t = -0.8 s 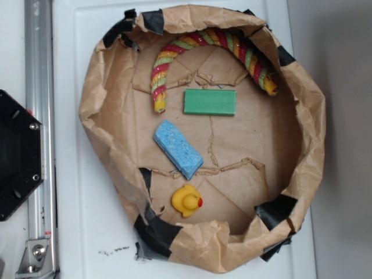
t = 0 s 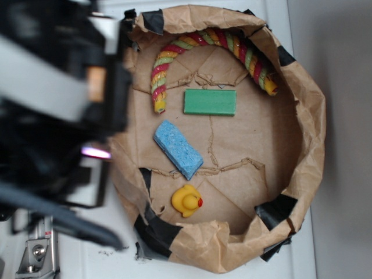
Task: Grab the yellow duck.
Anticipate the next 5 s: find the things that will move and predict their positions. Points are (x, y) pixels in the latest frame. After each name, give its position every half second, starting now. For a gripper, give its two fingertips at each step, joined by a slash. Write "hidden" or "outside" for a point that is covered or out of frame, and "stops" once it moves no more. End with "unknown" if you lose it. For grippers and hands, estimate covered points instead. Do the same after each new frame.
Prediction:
black robot gripper: (76, 99)/(76, 166) (218, 106)/(231, 158) (224, 119)/(259, 151) (187, 146)/(230, 168) (176, 165)/(222, 183) (172, 176)/(219, 193) (170, 177)/(217, 194) (169, 177)/(215, 192) (169, 177)/(215, 192) (176, 180)/(220, 197) (170, 192)/(212, 206)

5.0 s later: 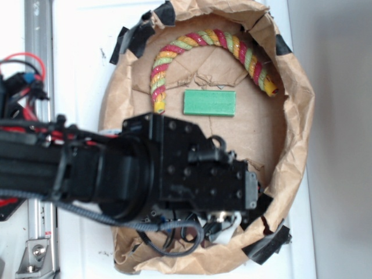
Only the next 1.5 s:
black robot gripper: (170, 192)/(212, 206) (174, 195)/(201, 206) (174, 189)/(197, 199) (176, 164)/(200, 175)

